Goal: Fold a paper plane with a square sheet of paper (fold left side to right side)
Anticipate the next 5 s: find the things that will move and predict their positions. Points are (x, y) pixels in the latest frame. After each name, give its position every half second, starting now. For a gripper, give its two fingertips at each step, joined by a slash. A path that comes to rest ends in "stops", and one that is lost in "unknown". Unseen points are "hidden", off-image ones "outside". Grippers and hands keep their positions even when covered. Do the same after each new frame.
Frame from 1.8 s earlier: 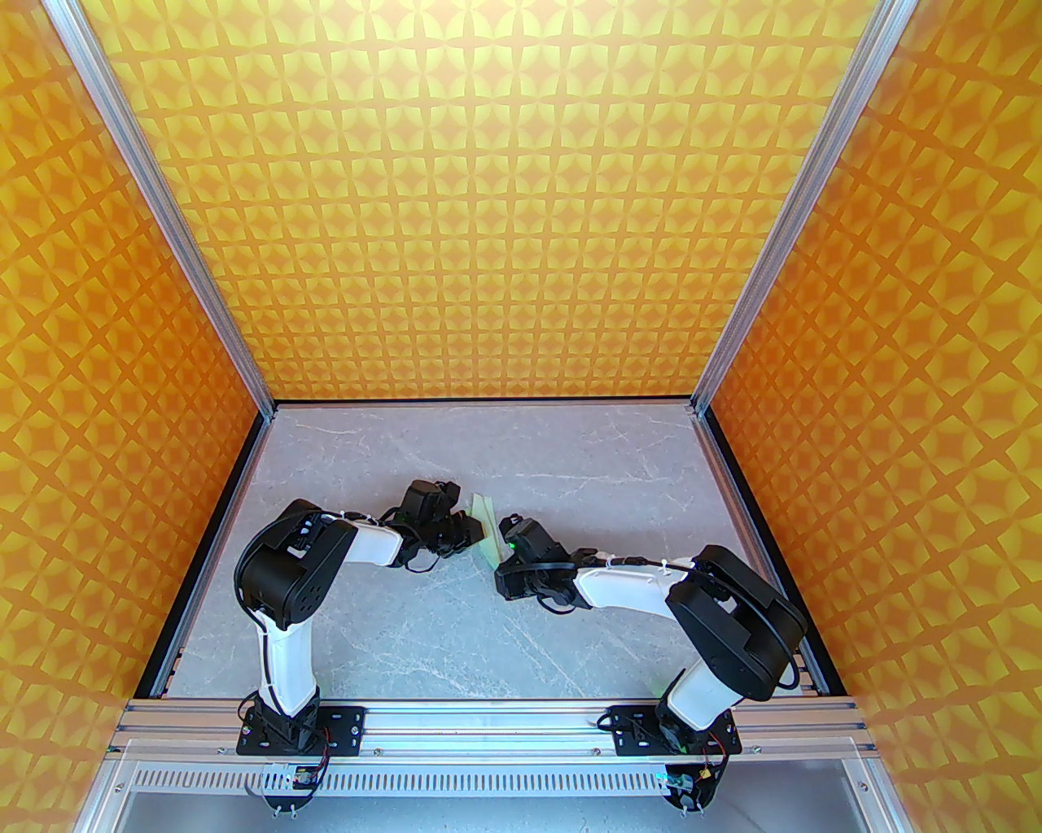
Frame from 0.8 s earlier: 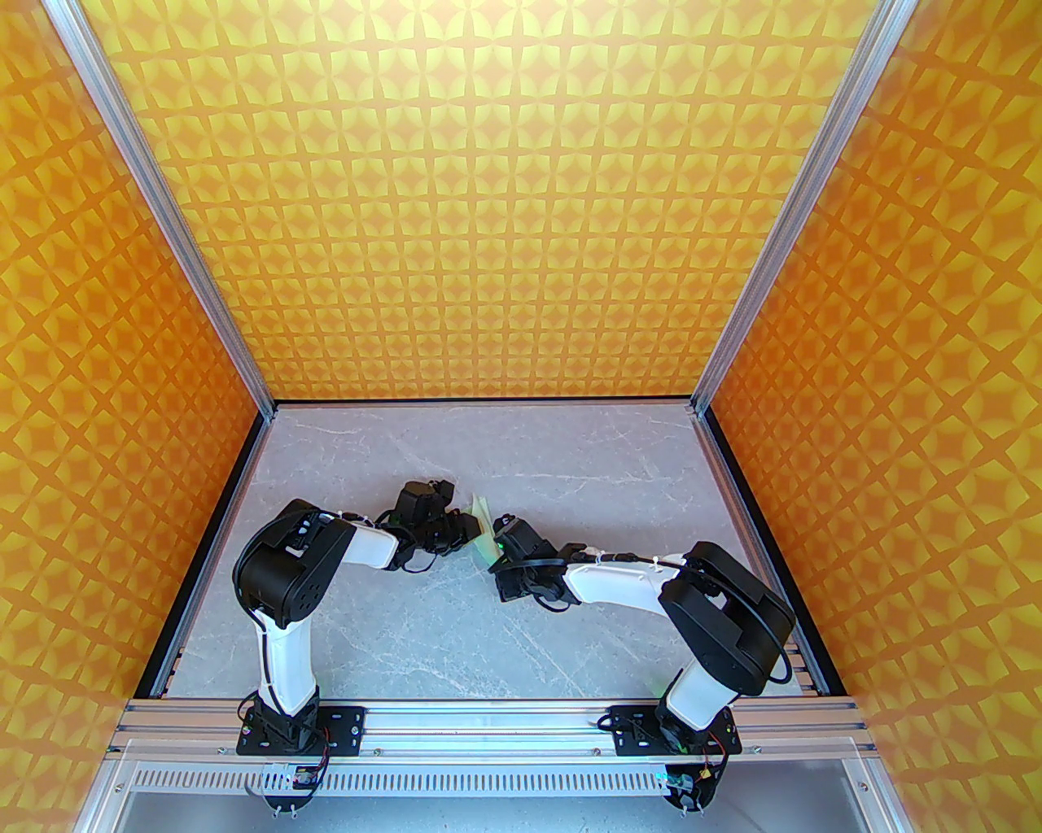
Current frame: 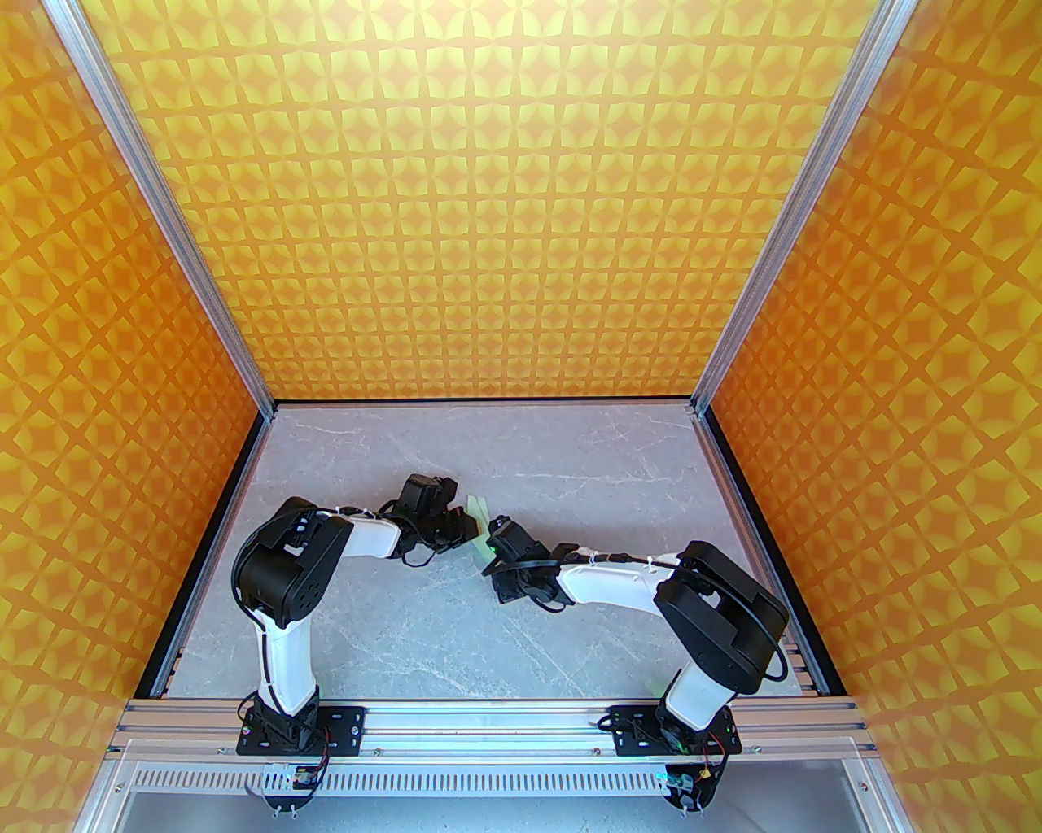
right gripper: (484, 574)/(493, 548) (480, 578)/(490, 550) (487, 581)/(495, 553) (508, 578)/(508, 568) (500, 572)/(501, 565) stops

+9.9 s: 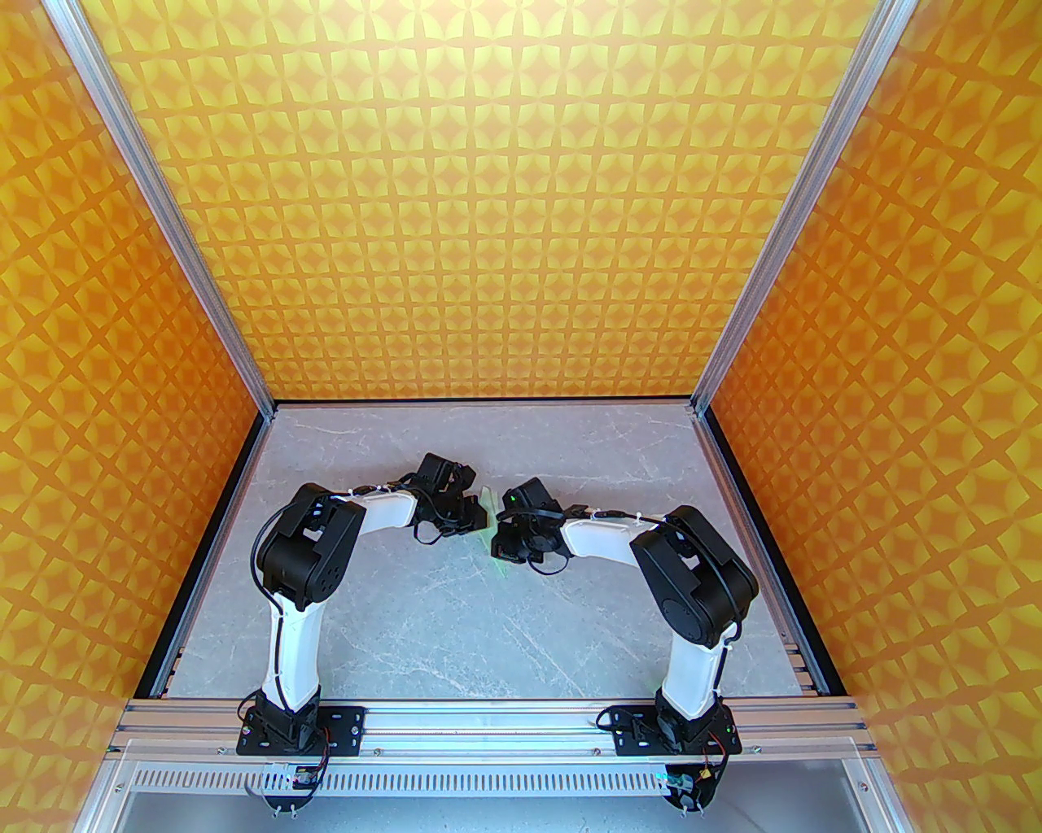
right gripper: (492, 555)/(492, 548) (492, 556)/(493, 550) (497, 569)/(497, 563) stops

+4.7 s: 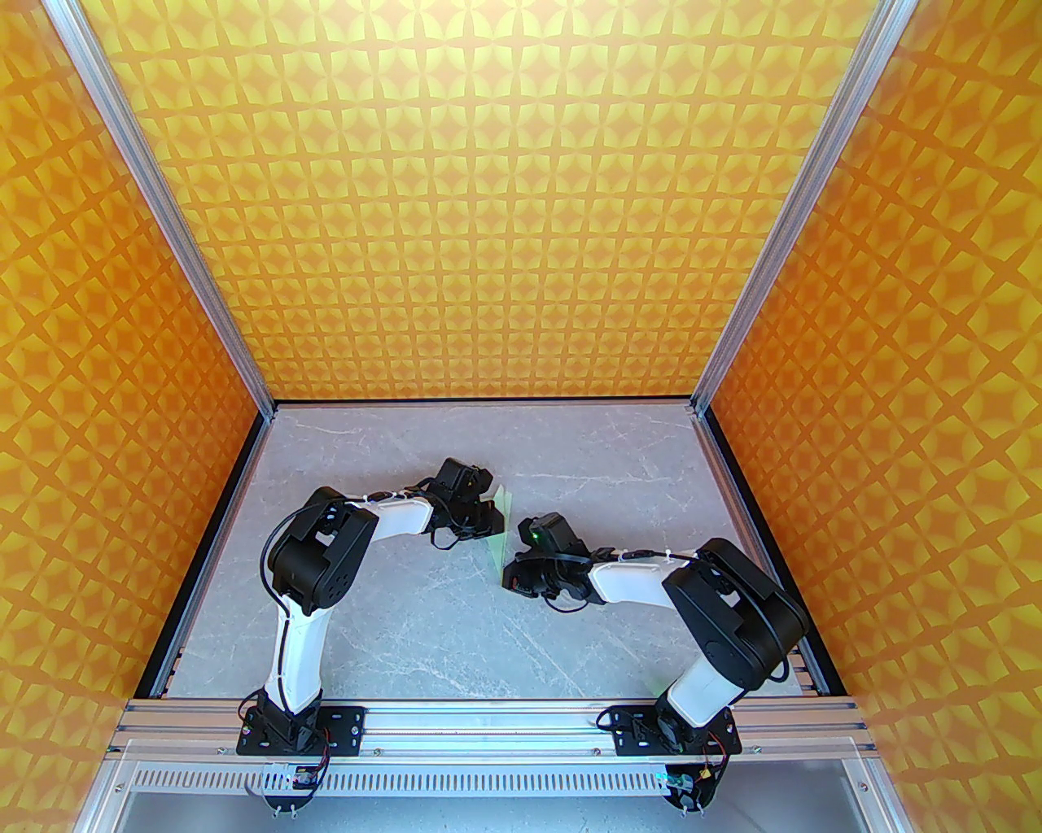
left gripper: (505, 530)/(503, 526) (505, 530)/(503, 526) (501, 514)/(500, 509) (502, 527)/(501, 523) (504, 548)/(502, 543) (503, 559)/(502, 554) (500, 564)/(499, 559) stops
right gripper: (503, 586)/(503, 579) (502, 565)/(503, 558) (500, 561)/(502, 554) (497, 550)/(499, 543) (494, 537)/(495, 531) stops

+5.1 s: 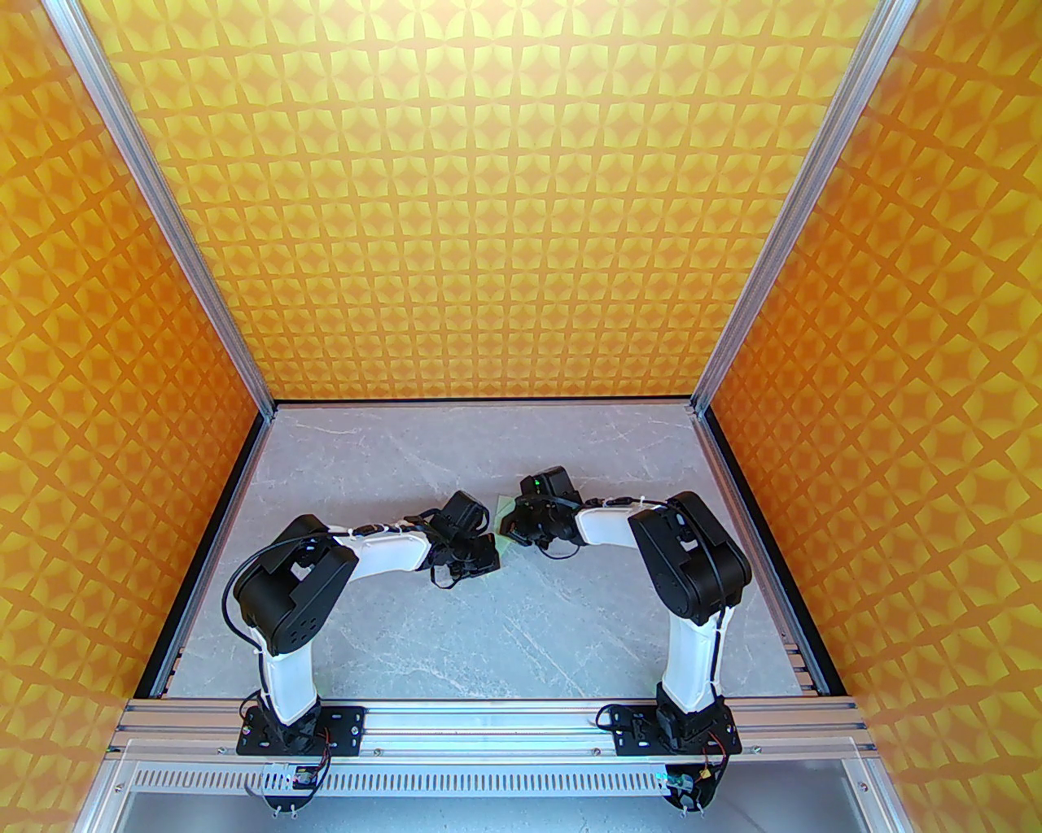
left gripper: (500, 568)/(498, 563) (500, 568)/(498, 563) (500, 568)/(498, 563) (500, 568)/(498, 563) (499, 568)/(498, 564) (495, 570)/(495, 565) (489, 565)/(488, 560) (483, 561)/(482, 554) (483, 558)/(482, 552) (485, 557)/(483, 550) (498, 550)/(497, 540)
right gripper: (500, 534)/(502, 527) (517, 516)/(518, 509) (533, 502)/(534, 495) (532, 511)/(534, 504) (499, 536)/(500, 530) (501, 531)/(503, 525) (505, 520)/(508, 512) (509, 508)/(513, 499) (512, 508)/(516, 496) (514, 510)/(519, 496) (527, 526)/(534, 503)

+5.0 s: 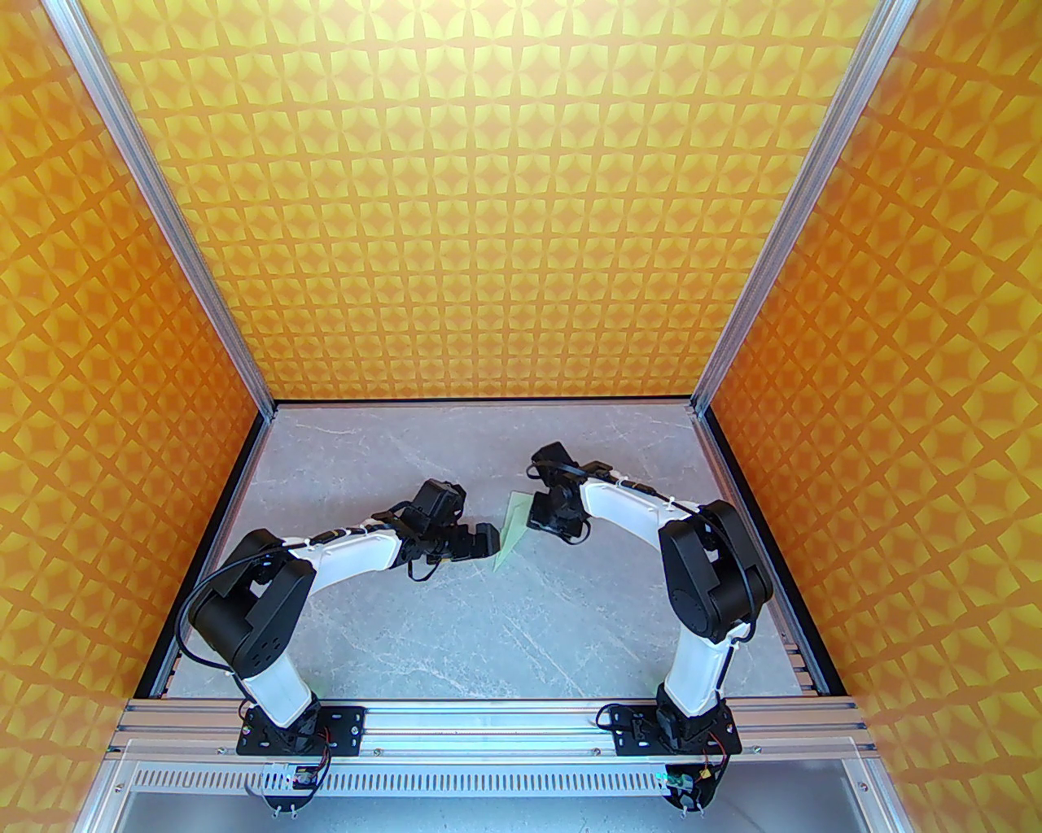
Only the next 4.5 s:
left gripper: (498, 550)/(497, 540) (498, 548)/(497, 539) (498, 548)/(497, 539) (499, 547)/(498, 536) (509, 542)/(510, 526) (524, 550)/(529, 533) (525, 551)/(530, 533) (529, 556)/(536, 537) (524, 556)/(532, 538) (516, 550)/(525, 531)
right gripper: (527, 526)/(534, 503) (510, 504)/(517, 487) (513, 512)/(519, 495) (526, 529)/(530, 511) (533, 535)/(536, 521) (534, 535)/(537, 524) (534, 535)/(538, 524) (536, 535)/(539, 524) (535, 535)/(539, 522) (542, 509)/(554, 506)

